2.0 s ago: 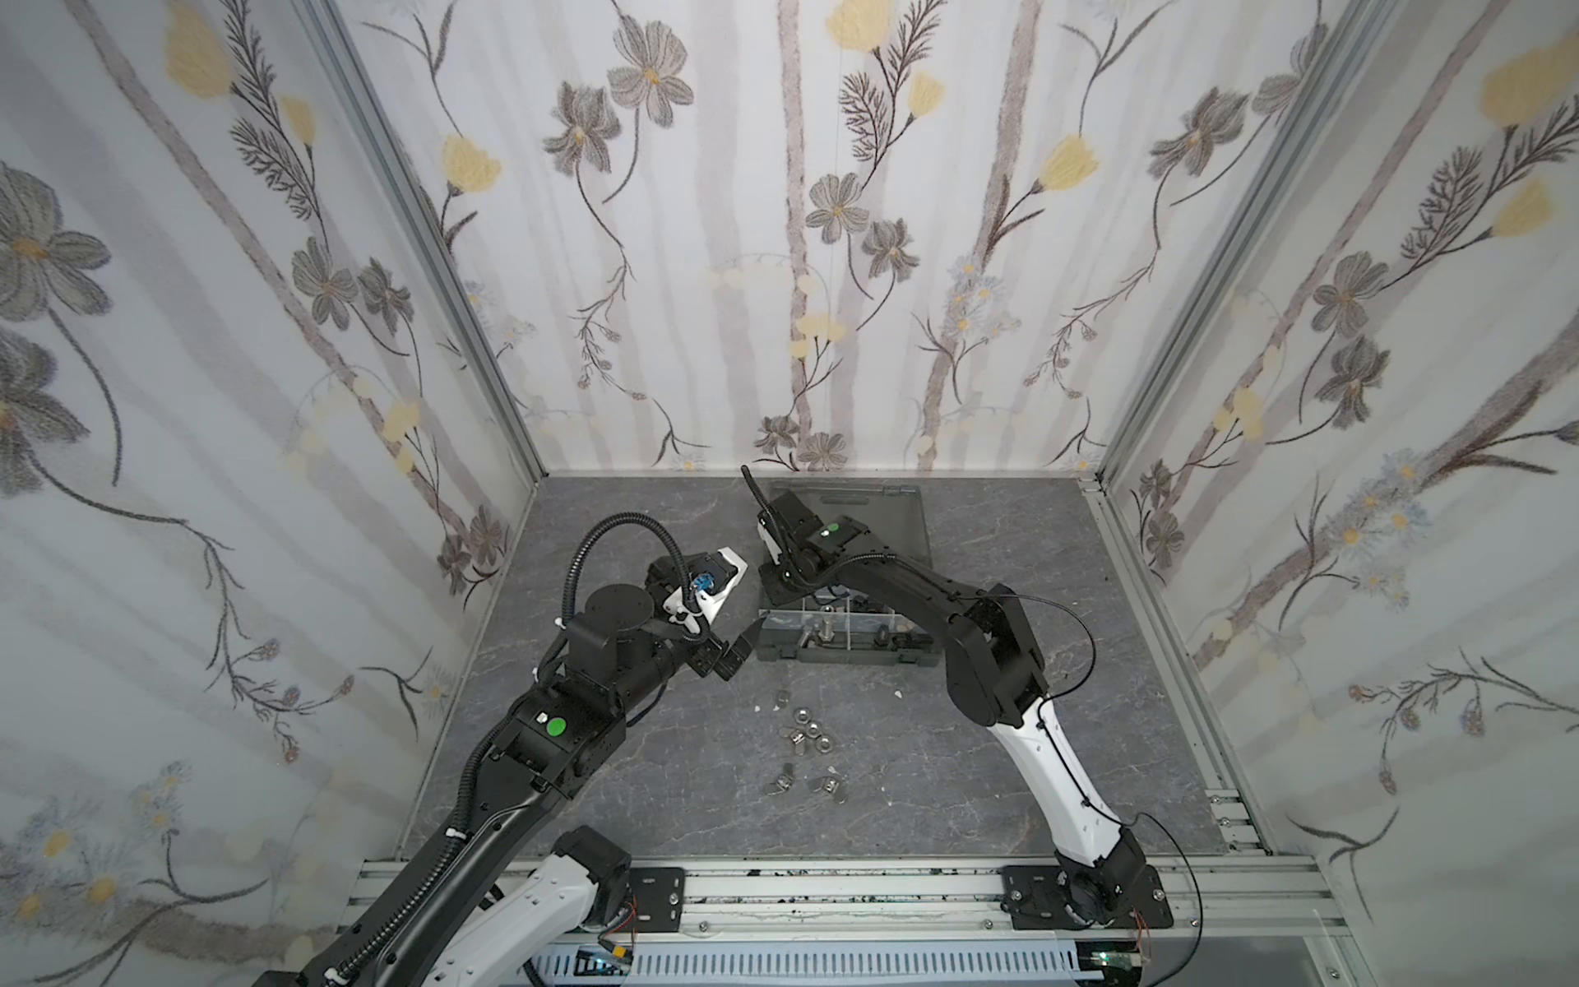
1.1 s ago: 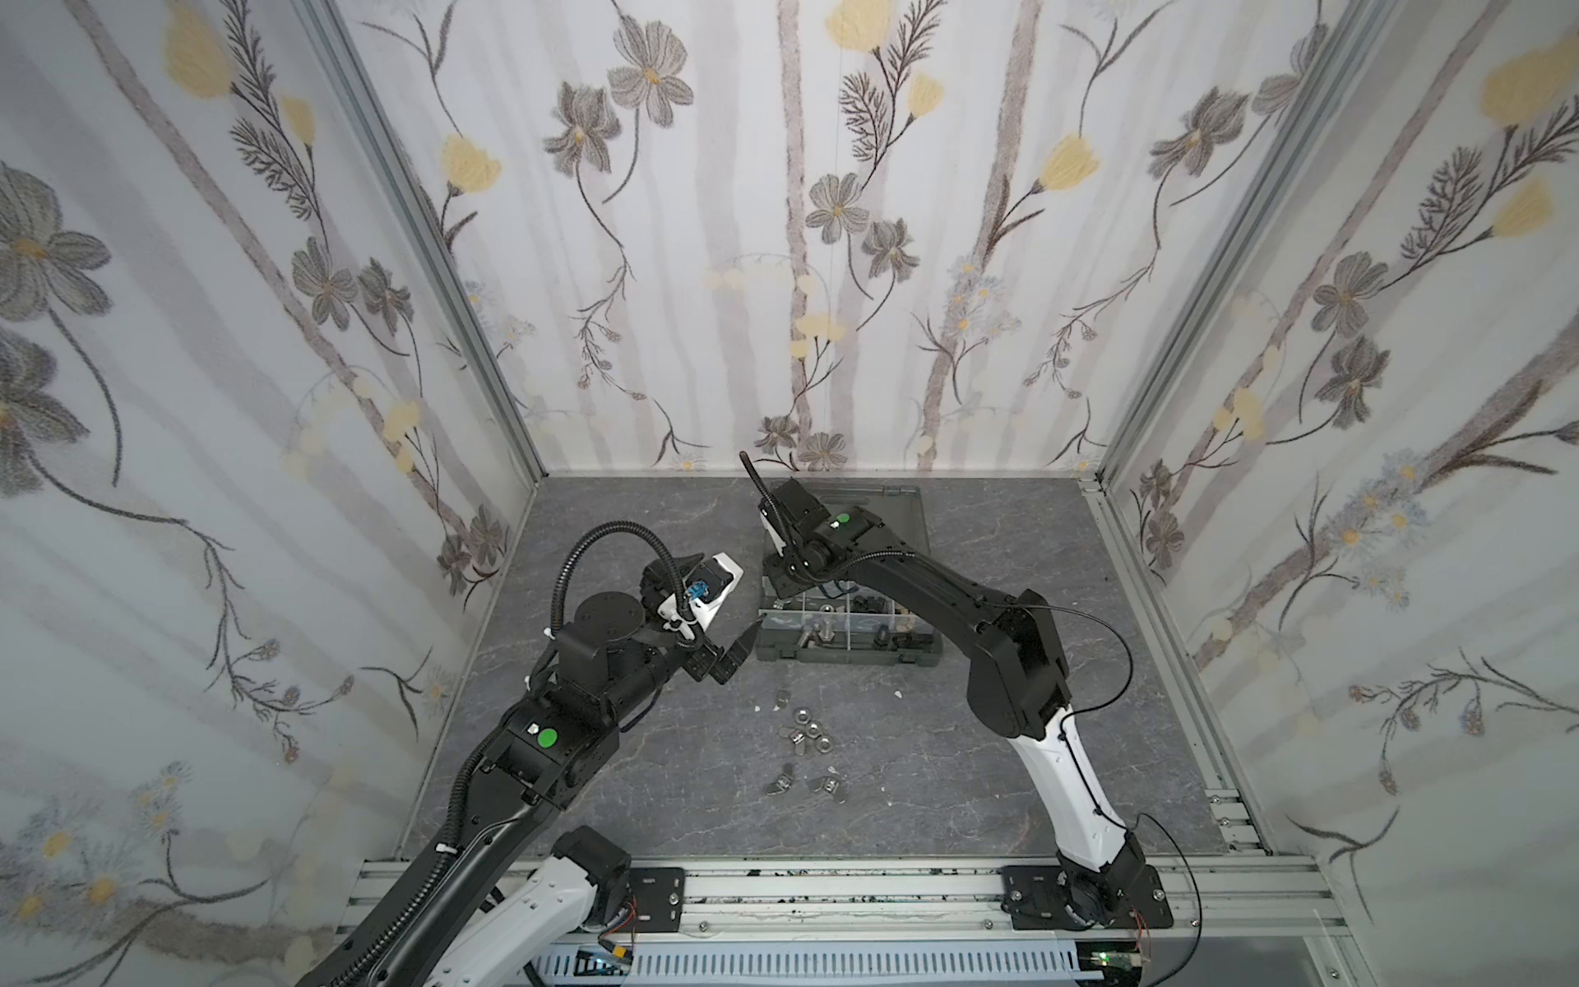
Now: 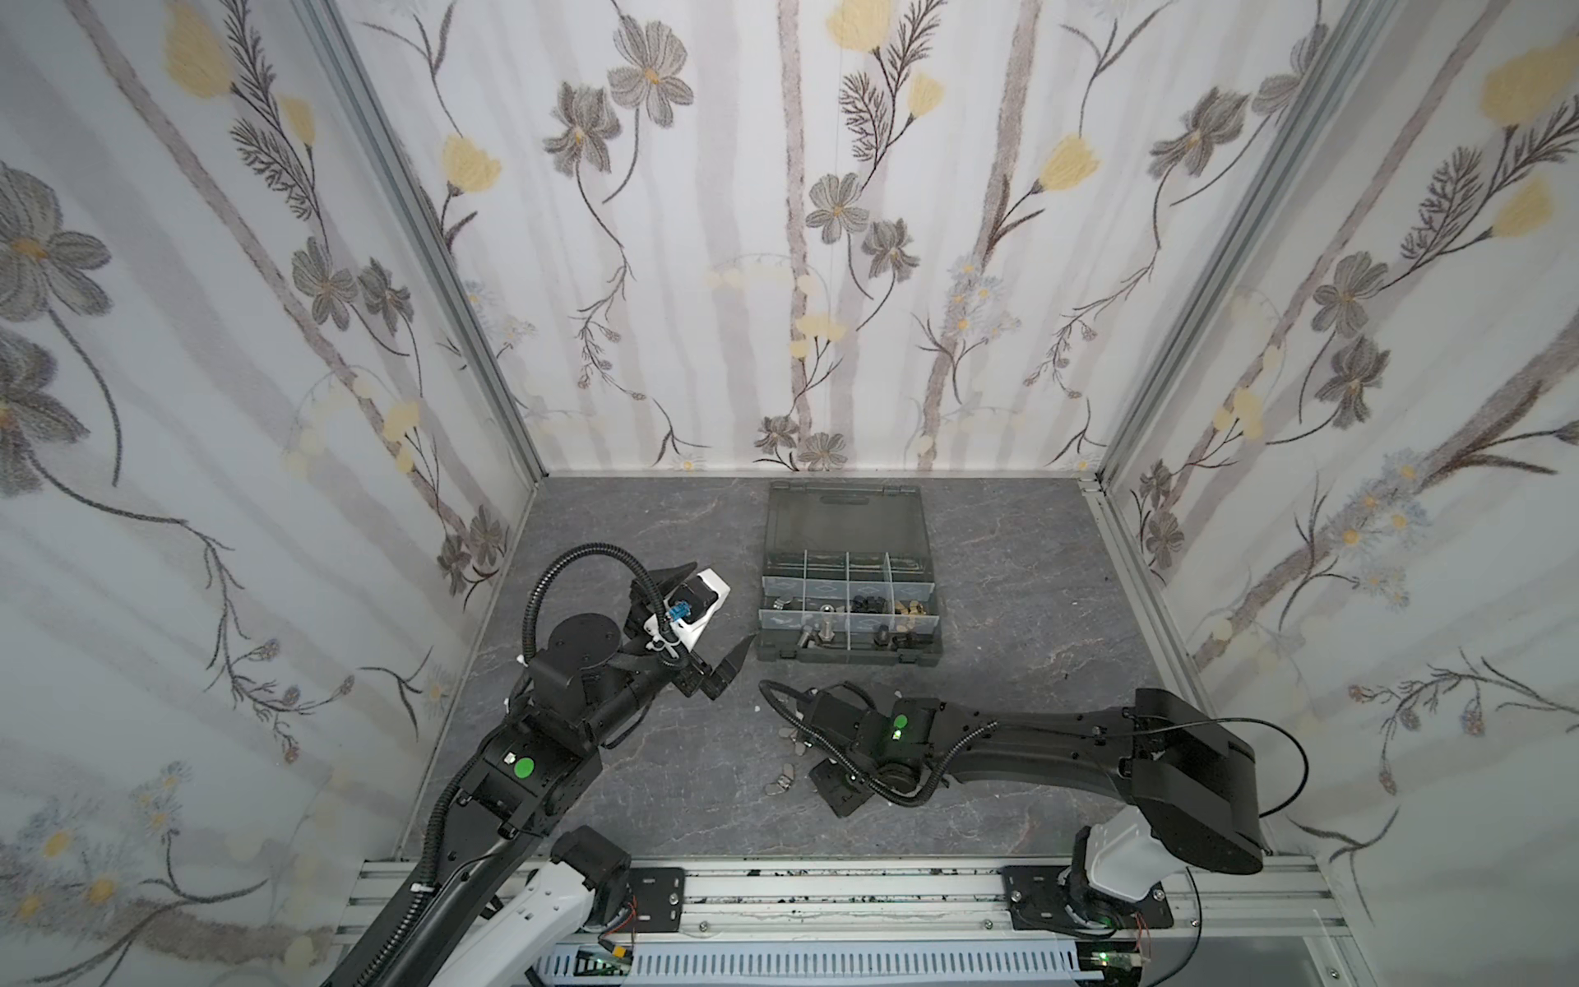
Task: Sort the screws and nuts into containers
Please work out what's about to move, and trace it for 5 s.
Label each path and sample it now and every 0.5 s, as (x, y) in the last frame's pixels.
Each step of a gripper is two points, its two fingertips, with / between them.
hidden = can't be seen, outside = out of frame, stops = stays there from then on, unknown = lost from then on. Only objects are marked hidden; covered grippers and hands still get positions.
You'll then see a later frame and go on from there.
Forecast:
right gripper: (819, 790)/(836, 780) (821, 790)/(833, 781) (823, 785)/(833, 777) (838, 680)/(848, 674) (804, 618)/(814, 613) (783, 607)/(792, 603) (777, 607)/(791, 601) (780, 624)/(798, 617) (792, 676)/(809, 668) (791, 745)/(809, 735) (789, 745)/(806, 735)

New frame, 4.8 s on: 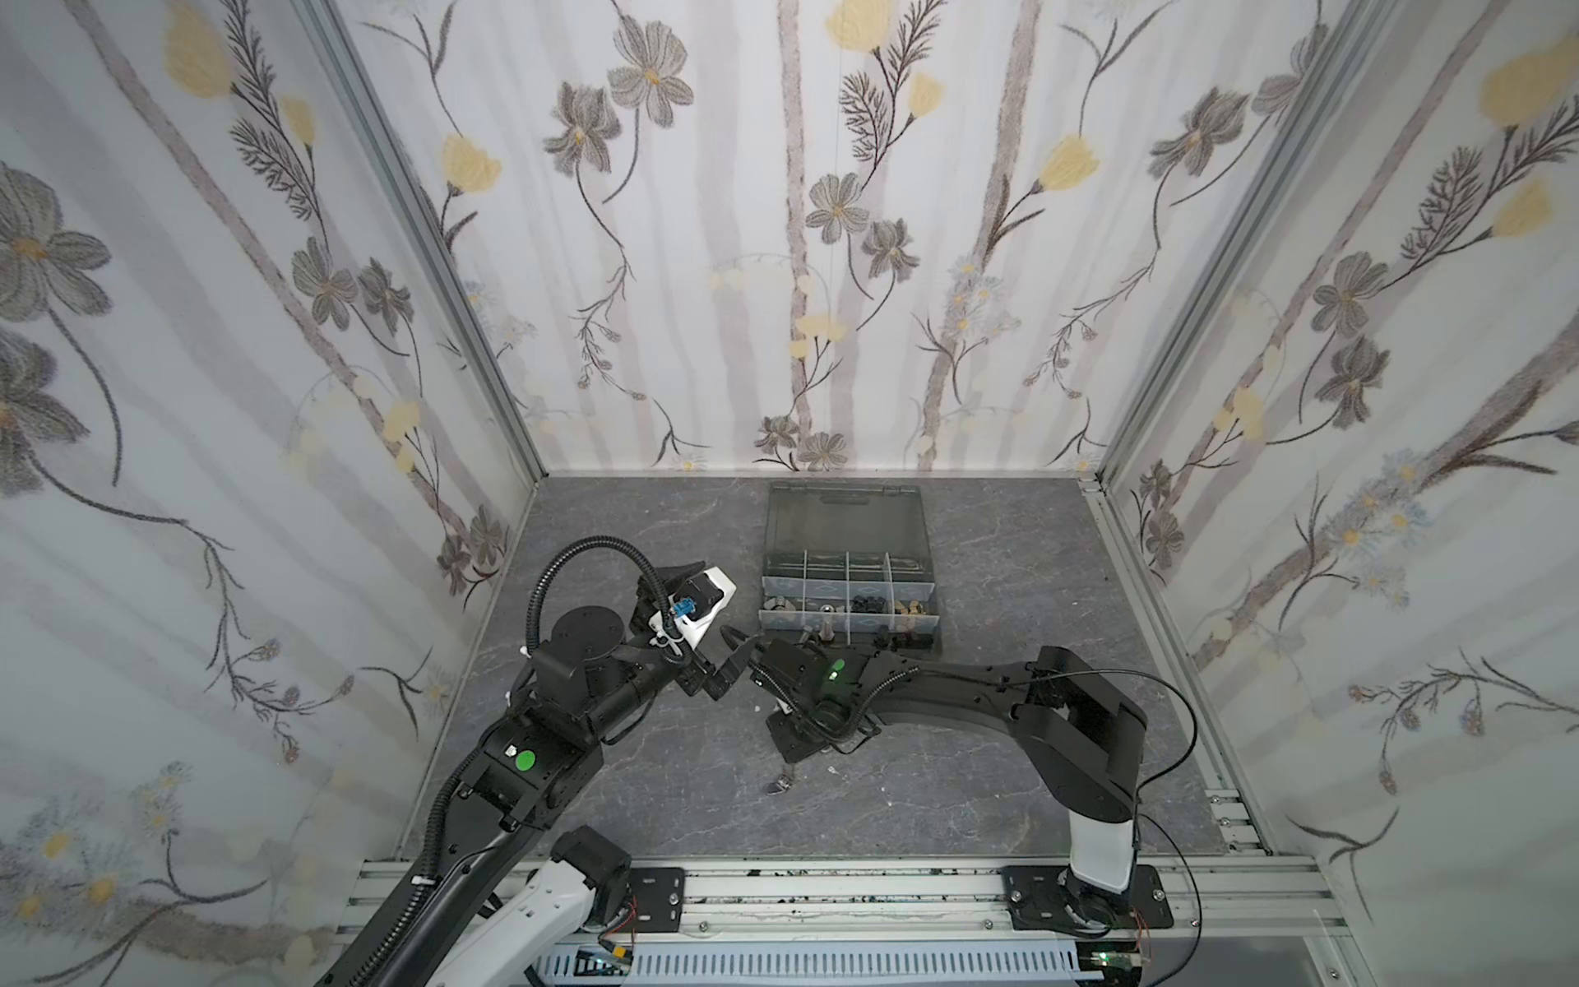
right gripper: (789, 745)/(807, 735) (789, 745)/(804, 735) (785, 740)/(802, 730) (783, 735)/(799, 726) (785, 735)/(798, 727) (788, 720)/(798, 713) (796, 644)/(806, 639) (787, 618)/(797, 613) stops

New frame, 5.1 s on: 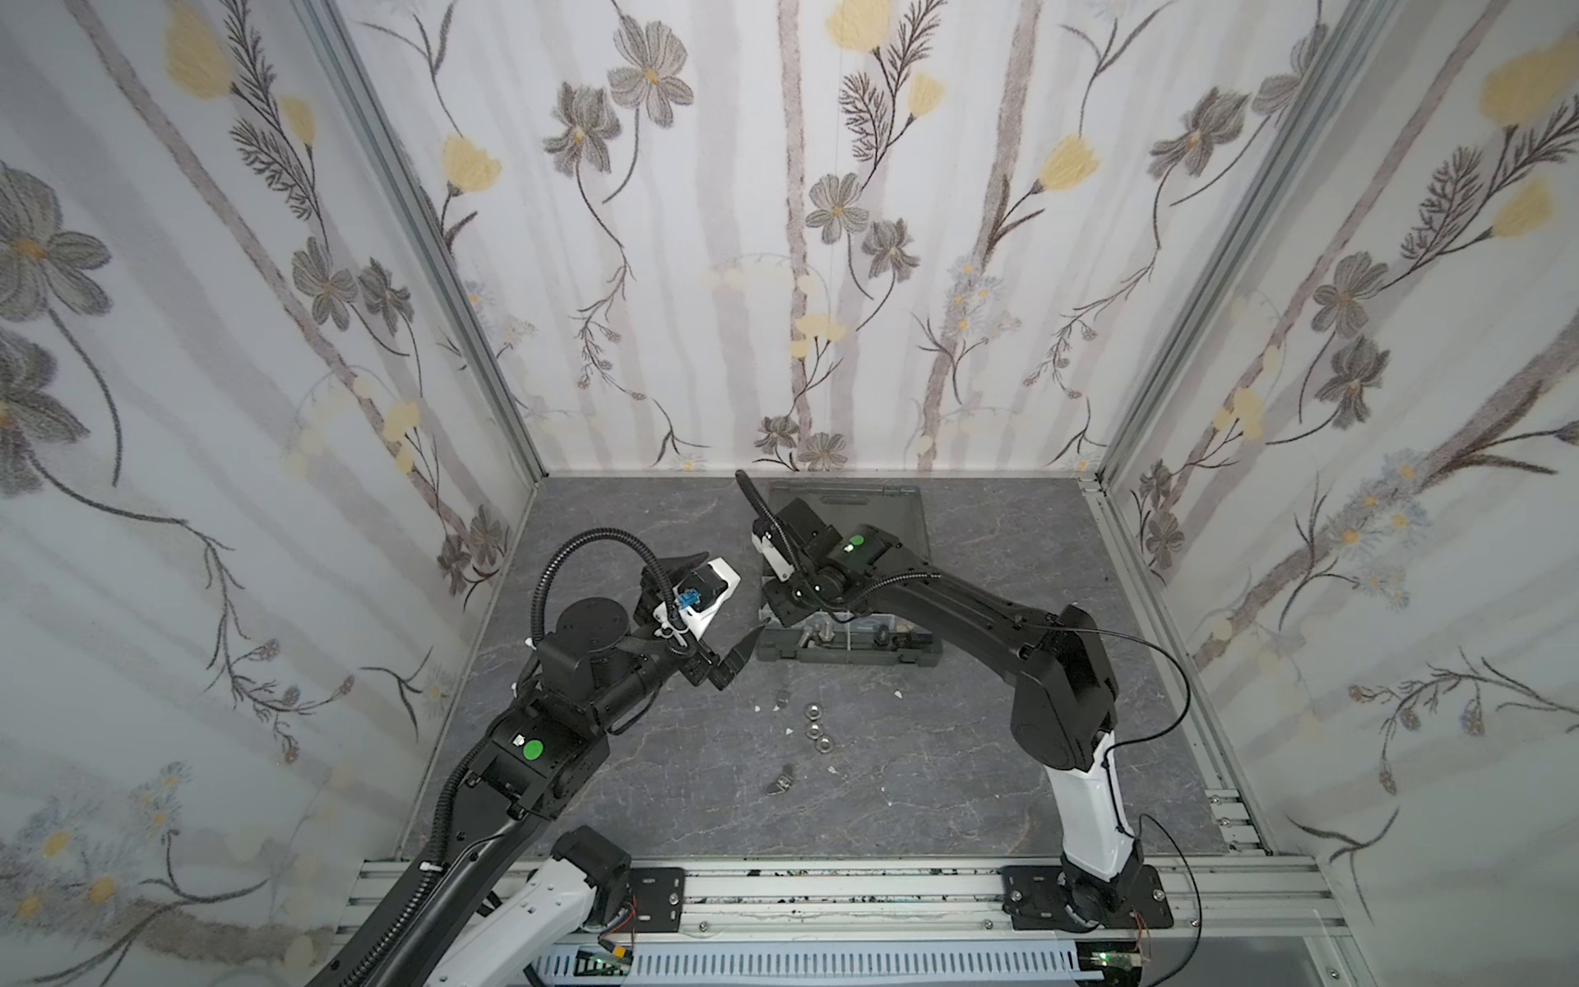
right gripper: (777, 617)/(794, 609) (782, 715)/(800, 709) (782, 779)/(802, 775) (776, 778)/(796, 775) (772, 781)/(792, 776) (775, 785)/(790, 781) (787, 784)/(798, 779) (823, 745)/(833, 740) (815, 665)/(825, 660) (786, 613)/(796, 608) (777, 600)/(787, 595)

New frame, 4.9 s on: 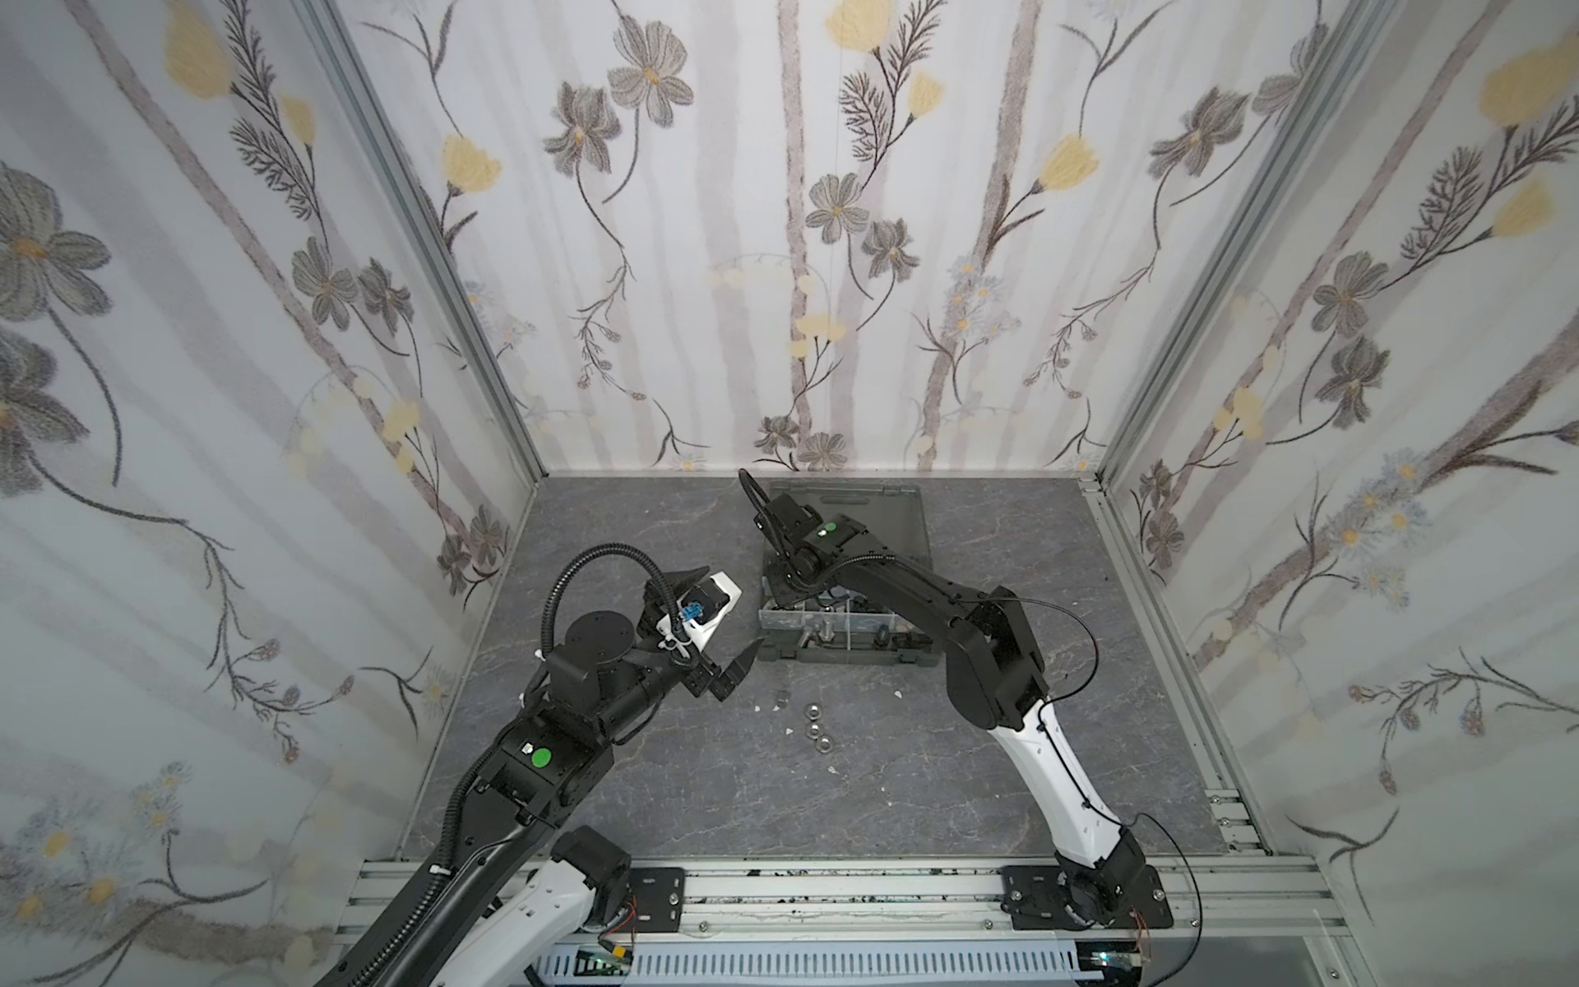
right gripper: (777, 600)/(787, 595) (775, 598)/(790, 593) (775, 621)/(792, 615) (775, 699)/(791, 692) (775, 701)/(785, 695) (787, 687)/(797, 682) (801, 664)/(810, 659) (814, 620)/(824, 616) (821, 598)/(832, 593) (822, 613)/(836, 605) (830, 692)/(844, 685)

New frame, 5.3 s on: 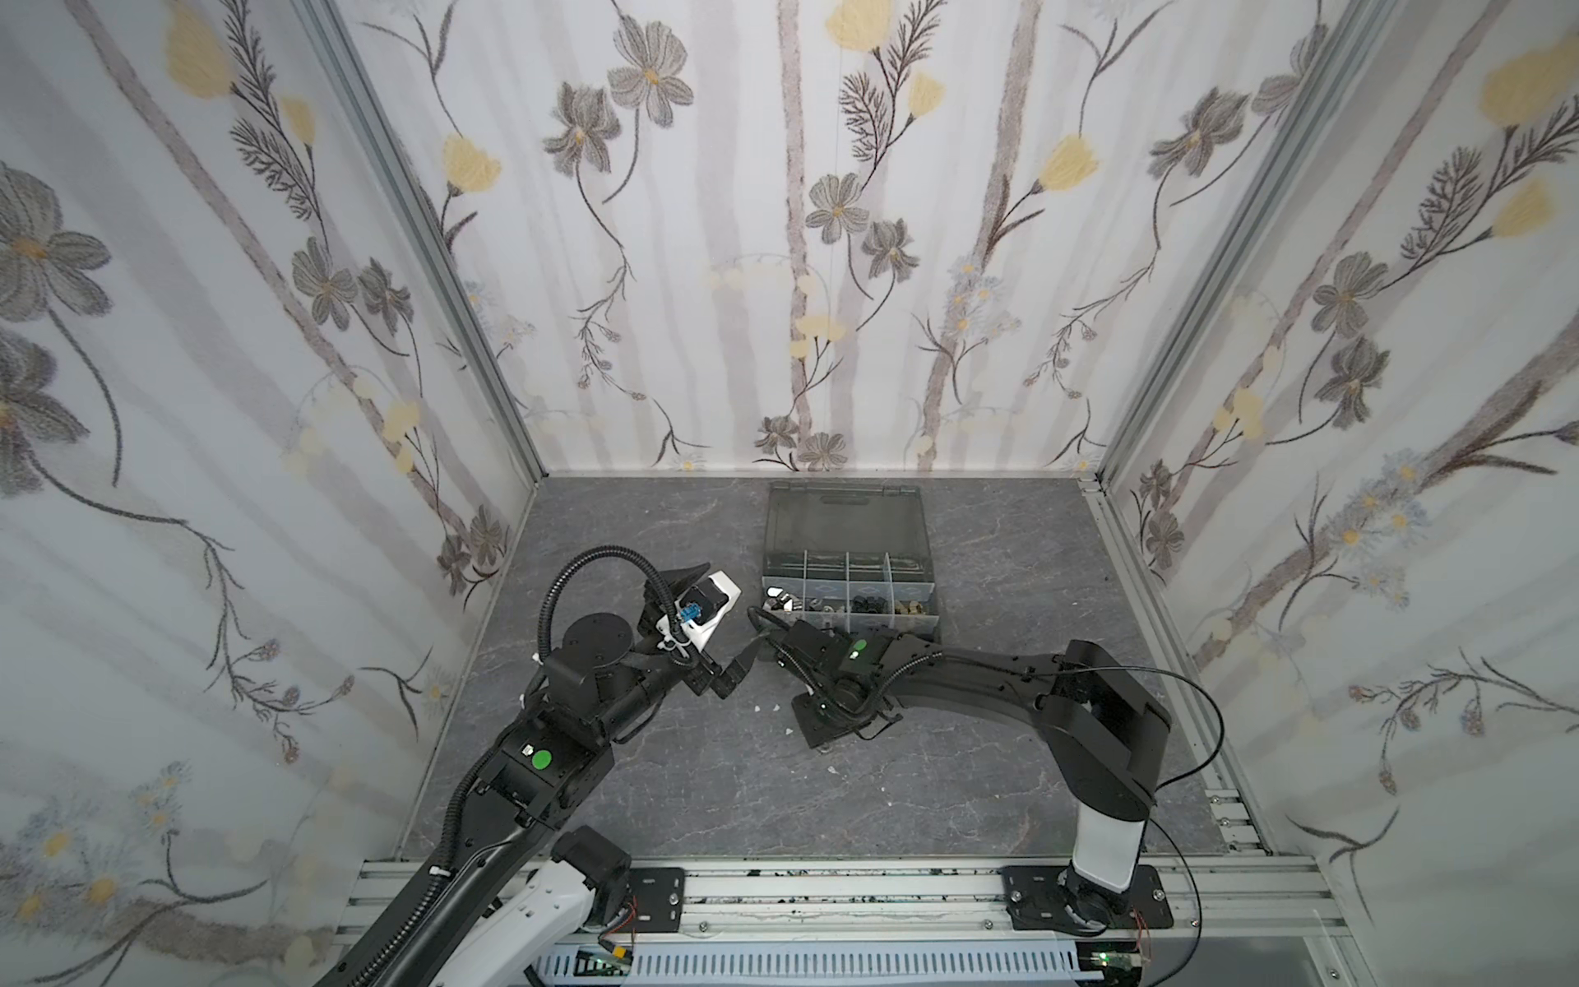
left gripper: (760, 637)/(753, 644) (760, 642)/(753, 649) (760, 642)/(753, 649) (768, 642)/(760, 648) (772, 666)/(759, 665) (773, 679)/(752, 674) (774, 691)/(745, 683) (775, 698)/(743, 689) stops
right gripper: (812, 735)/(826, 728) (814, 748)/(829, 740) (817, 748)/(826, 740) (833, 678)/(843, 673) (822, 614)/(832, 609) (822, 610)/(832, 605) (822, 606)/(832, 601) (819, 626)/(829, 621) (814, 662)/(824, 658) (809, 699)/(819, 694) (810, 708)/(819, 703)

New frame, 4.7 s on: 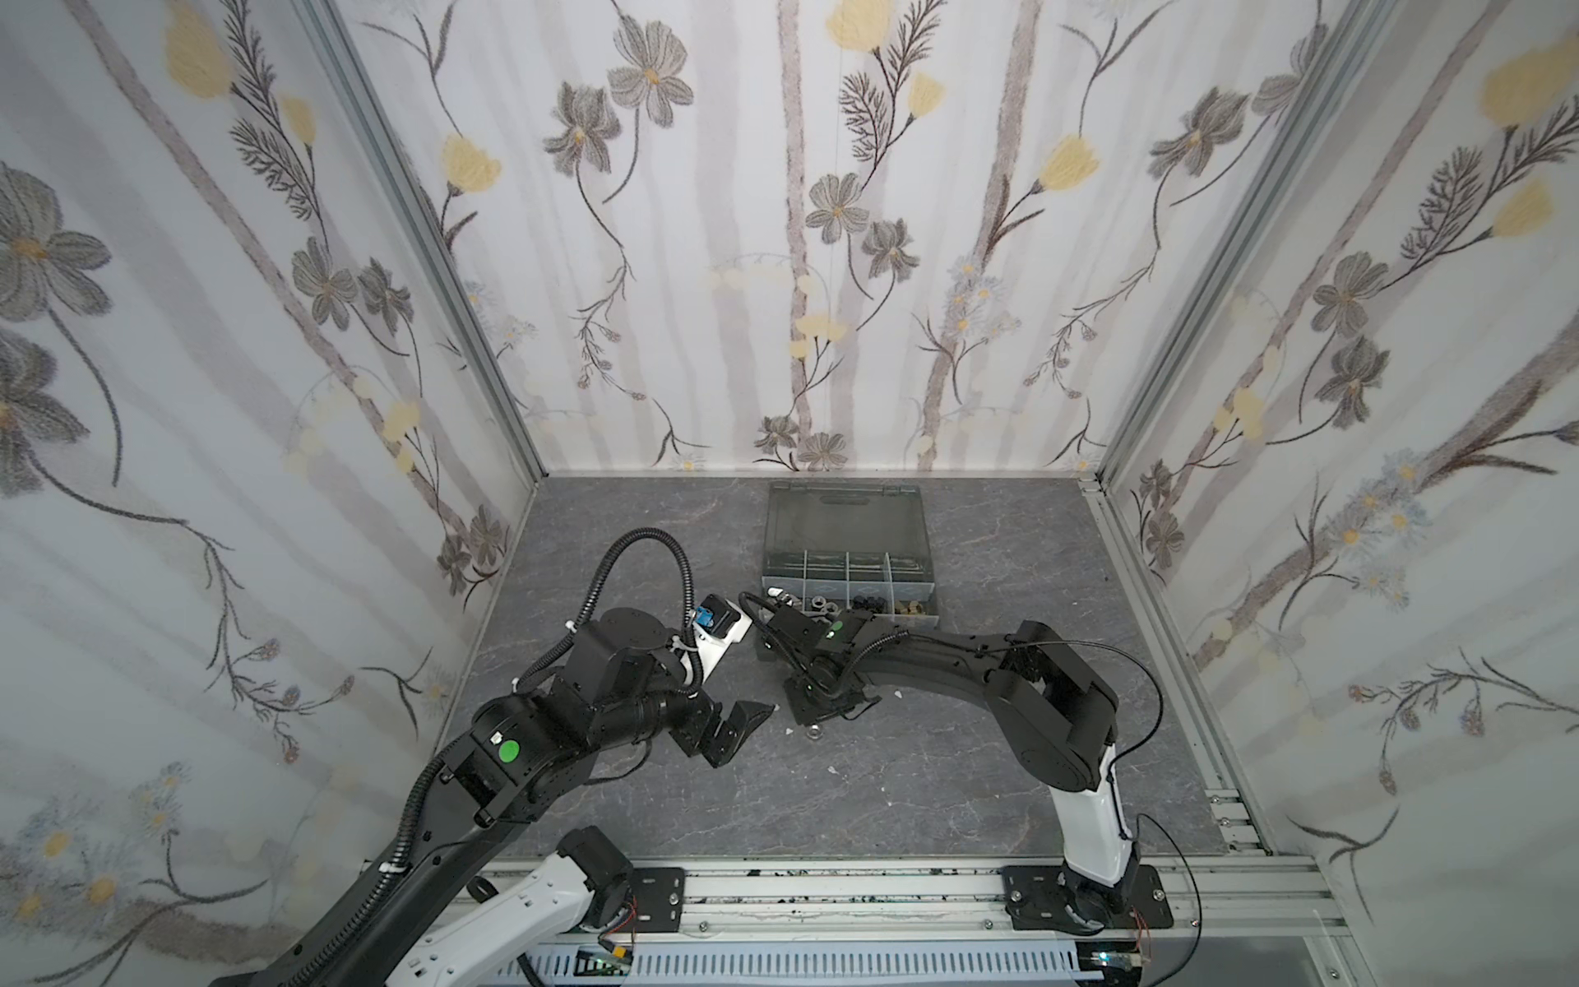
right gripper: (807, 713)/(817, 708) (811, 704)/(821, 699) (822, 618)/(832, 613) (820, 602)/(830, 597) (815, 604)/(825, 599) (812, 605)/(826, 597) (810, 649)/(825, 641) (808, 693)/(823, 685) (807, 728)/(821, 721) stops

